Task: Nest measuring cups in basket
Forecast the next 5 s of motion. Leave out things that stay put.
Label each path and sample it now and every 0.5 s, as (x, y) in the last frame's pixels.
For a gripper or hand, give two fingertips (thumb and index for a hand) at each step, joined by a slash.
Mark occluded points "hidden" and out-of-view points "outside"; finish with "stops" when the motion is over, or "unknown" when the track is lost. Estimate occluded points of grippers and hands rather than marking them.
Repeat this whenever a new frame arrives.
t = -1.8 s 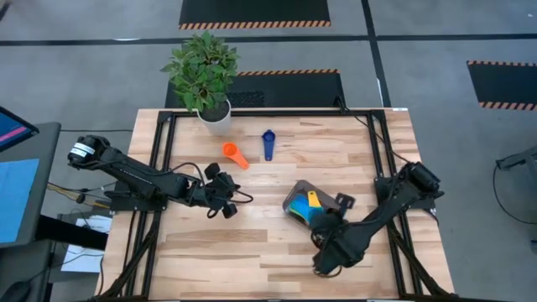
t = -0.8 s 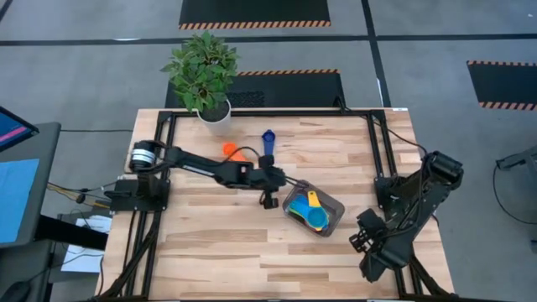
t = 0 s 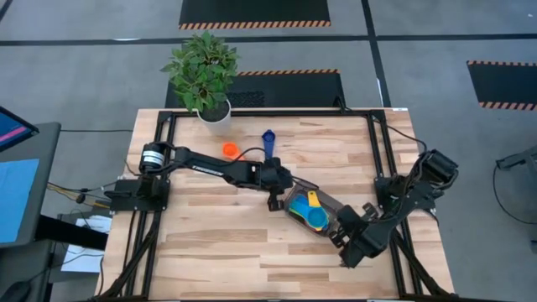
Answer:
gray plastic basket: (313, 208) (310, 211) (302, 219) (296, 225) stops
teal measuring cup: (310, 213) (308, 217) (302, 224) (297, 231) stops
yellow measuring cup: (316, 210) (313, 212) (306, 219) (300, 226) stops
robot's left gripper: (286, 187)/(286, 187) (283, 209)/(283, 209) (276, 224)/(276, 224) (270, 231)/(270, 231) (259, 220)/(259, 220) (265, 228)/(265, 228) (243, 213)/(243, 213) (217, 177)/(217, 177) (208, 161)/(208, 161) (229, 154)/(230, 155) (227, 151)/(228, 162)
robot's right gripper: (343, 217)/(344, 217) (334, 213)/(335, 213) (326, 217)/(327, 216) (320, 222)/(321, 222) (323, 225)/(324, 223) (325, 223)/(326, 221) (339, 213)/(339, 212) (346, 176)/(347, 176) (331, 139)/(332, 138) (320, 141)/(321, 140) (321, 143)/(322, 142)

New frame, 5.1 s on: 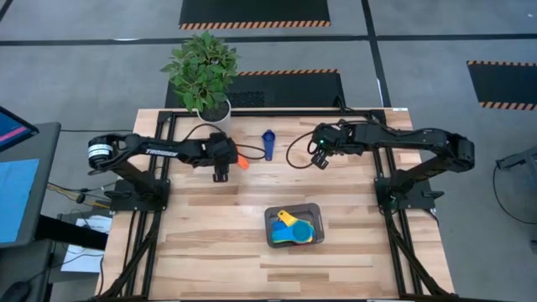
orange measuring cup: (235, 155) (235, 155) (237, 164) (234, 192) (231, 221) (232, 237) (239, 235) (247, 233) stops
robot's left gripper: (228, 152)/(228, 163) (231, 155)/(231, 161) (231, 167)/(231, 168) (235, 187)/(234, 187) (236, 222)/(236, 222) (232, 229)/(232, 229) (241, 224)/(238, 224) (242, 217)/(239, 218) (251, 166)/(250, 168) (240, 161)/(240, 162) (209, 177)/(209, 177)
robot's right gripper: (320, 144)/(321, 143) (319, 149)/(320, 148) (322, 158)/(323, 157) (339, 180)/(340, 180) (338, 205)/(339, 205) (329, 216)/(330, 215) (329, 216)/(330, 215) (329, 216)/(330, 215) (329, 216)/(330, 215) (327, 167)/(328, 166) (290, 126)/(290, 125)

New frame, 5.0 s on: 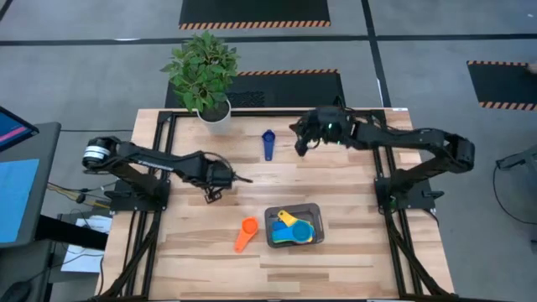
robot's right gripper: (290, 126)/(290, 125) (282, 111)/(283, 110) (270, 124)/(272, 122) (261, 140)/(265, 133) (261, 142)/(267, 135) (260, 145)/(266, 138) (260, 146)/(265, 140) (267, 147)/(271, 139) (274, 146)/(275, 138) (275, 145)/(274, 136) (274, 142)/(271, 134)

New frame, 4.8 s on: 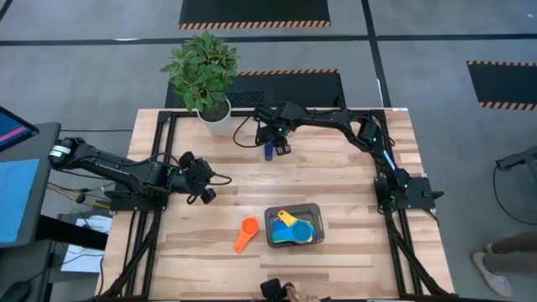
dark blue measuring cup: (268, 144) (268, 144) (268, 144) (269, 144) (265, 135) (263, 132) (264, 131) stops
human hand: (286, 299)/(289, 286) (285, 294)/(290, 282) (282, 292)/(288, 279) (282, 292)/(285, 278) (281, 292)/(285, 279) (285, 294)/(289, 282) (289, 297)/(293, 285) (289, 300)/(294, 291) (296, 300)/(300, 291) outside outside
robot's right gripper: (274, 143)/(272, 134) (279, 139)/(276, 131) (278, 137)/(274, 129) (276, 140)/(271, 133) (274, 142)/(270, 135) (274, 141)/(271, 135) (274, 141)/(273, 136) (274, 138)/(273, 136) (276, 138)/(276, 137) (274, 129)/(274, 129) (269, 135)/(269, 135)

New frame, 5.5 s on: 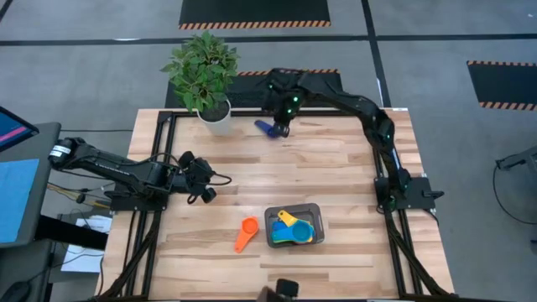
dark blue measuring cup: (268, 129) (268, 129) (268, 129) (269, 132) (270, 137) (272, 149) (274, 162) (276, 164) (278, 166) stops
robot's left gripper: (215, 173)/(215, 173) (215, 172)/(215, 172) (217, 170)/(217, 170) (217, 170)/(217, 170) (217, 170)/(217, 170) (218, 171)/(218, 171) (218, 173)/(218, 173) (218, 173)/(218, 173) (242, 196)/(242, 196) (242, 210)/(242, 211) (245, 210)/(247, 221)
robot's right gripper: (275, 127)/(275, 127) (268, 134)/(268, 133) (274, 137)/(274, 137) (276, 136)/(276, 136) (281, 142)/(281, 142) (287, 163)/(287, 163) (285, 182)/(285, 182) (307, 153)/(307, 153) (314, 169)/(314, 169) (330, 176)/(331, 175) (337, 182)/(337, 182)

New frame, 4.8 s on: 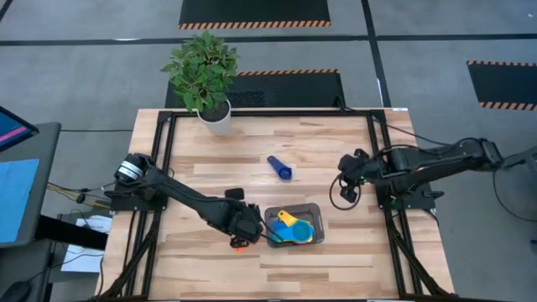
orange measuring cup: (247, 233) (247, 233) (247, 233) (244, 233) (238, 232) (269, 223) (288, 230) (292, 234) stops
robot's left gripper: (245, 212)/(246, 220) (243, 212)/(245, 222) (245, 213)/(247, 223) (248, 215)/(250, 225) (243, 219)/(243, 219) (279, 212)/(279, 212) (300, 223)/(300, 223) (302, 224)/(302, 225) (293, 205)/(292, 208) (240, 172)/(240, 174) (221, 164)/(221, 165)
robot's right gripper: (337, 178)/(337, 177) (337, 187)/(337, 187) (337, 192)/(337, 191) (336, 192)/(336, 191) (336, 192)/(337, 191) (342, 191)/(342, 191) (345, 193)/(345, 192) (345, 193)/(345, 192) (342, 192)/(342, 191) (308, 159)/(309, 157) (286, 158)/(287, 152)

